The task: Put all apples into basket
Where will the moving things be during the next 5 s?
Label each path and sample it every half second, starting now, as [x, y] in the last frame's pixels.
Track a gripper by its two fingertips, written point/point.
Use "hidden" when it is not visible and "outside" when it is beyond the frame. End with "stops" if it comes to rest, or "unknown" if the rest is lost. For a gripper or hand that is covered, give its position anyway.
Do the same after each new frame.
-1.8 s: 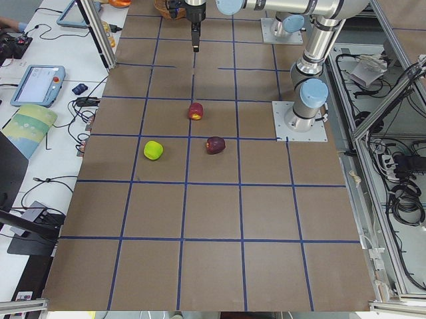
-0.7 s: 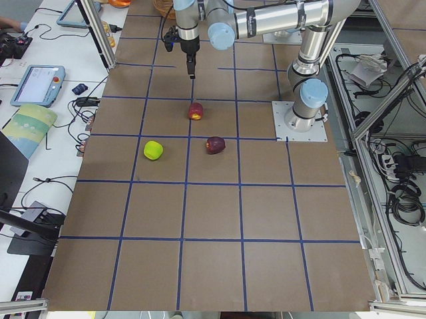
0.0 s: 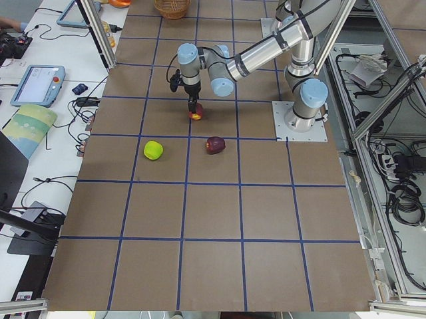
red-yellow apple: [196, 111] [196, 111] [193, 103] [197, 78] [198, 69] [199, 65] [200, 60] [200, 58] stops
dark red apple: [215, 145] [215, 145] [215, 145] [215, 145] [215, 145] [215, 145] [215, 145] [215, 145] [215, 145] [214, 144] [210, 138]
robot's left gripper: [194, 113]/[197, 99] [196, 117]/[198, 103] [193, 111]/[195, 102] [197, 83]/[198, 74] [201, 60]/[201, 51] [197, 62]/[198, 52] [185, 64]/[185, 50] [180, 93]/[181, 80] [191, 131]/[192, 117] [211, 149]/[210, 134] [217, 154]/[217, 139]
robot's right gripper: outside outside outside outside outside outside outside [198, 10]/[199, 1] [198, 36]/[199, 27] [199, 57]/[200, 47] [199, 61]/[200, 52]

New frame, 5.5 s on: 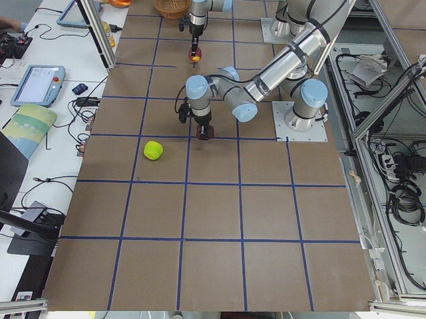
red-yellow apple: [195, 54] [178, 14] hidden hidden hidden hidden hidden [178, 3] stops
dark red apple: [205, 132] [190, 85] [190, 69] [192, 58] hidden hidden hidden [189, 51] [189, 51] hidden hidden
green apple: [153, 150] [153, 150] [153, 150] [153, 150] [153, 150] [153, 150] [153, 150] [153, 150] [153, 150] [151, 142] [148, 132]
robot's left gripper: [207, 141]/[208, 128] [188, 91]/[192, 80] [190, 69]/[191, 58] [196, 64]/[195, 54] [192, 58]/[188, 44] [176, 75]/[173, 61] [167, 121]/[168, 104] [157, 153]/[162, 136] [150, 162]/[156, 145] [147, 155]/[156, 139] [147, 155]/[155, 142]
robot's right gripper: [194, 57]/[195, 51] [177, 24]/[179, 18] outside outside outside outside [180, 29]/[182, 22] [187, 50]/[189, 42] [189, 56]/[191, 49] [176, 38]/[178, 32] [169, 1]/outside

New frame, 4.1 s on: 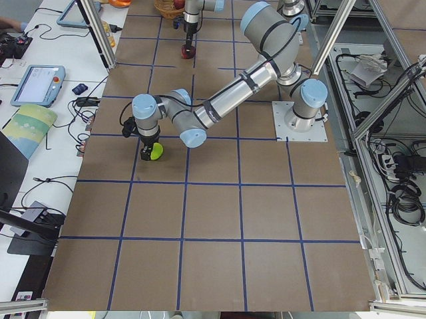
green apple: [153, 150] [150, 140] [147, 129] [146, 113] [158, 66] [168, 63] [179, 60] [181, 59] [181, 59] [181, 59] [175, 42]
robot's left gripper: [149, 159]/[156, 143] [147, 154]/[156, 139] [147, 154]/[154, 143] [139, 113]/[145, 103] [153, 69]/[158, 60] [174, 58]/[176, 49] [179, 62]/[182, 50] [166, 63]/[169, 49] [170, 56]/[174, 42] [185, 48]/[189, 36] [187, 57]/[190, 44]
robot's right gripper: [188, 55]/[189, 48] [173, 29]/[175, 23] outside outside outside [182, 7]/[181, 2] [183, 25]/[183, 18] [182, 37]/[182, 30] [180, 56]/[181, 48] [182, 62]/[183, 55] [178, 58]/[179, 52]

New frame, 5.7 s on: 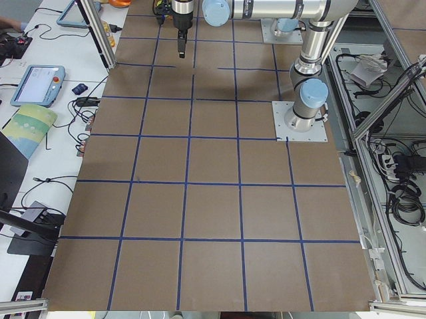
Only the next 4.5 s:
robot's right gripper: [166, 13]/[165, 7] outside outside outside outside outside outside outside outside outside

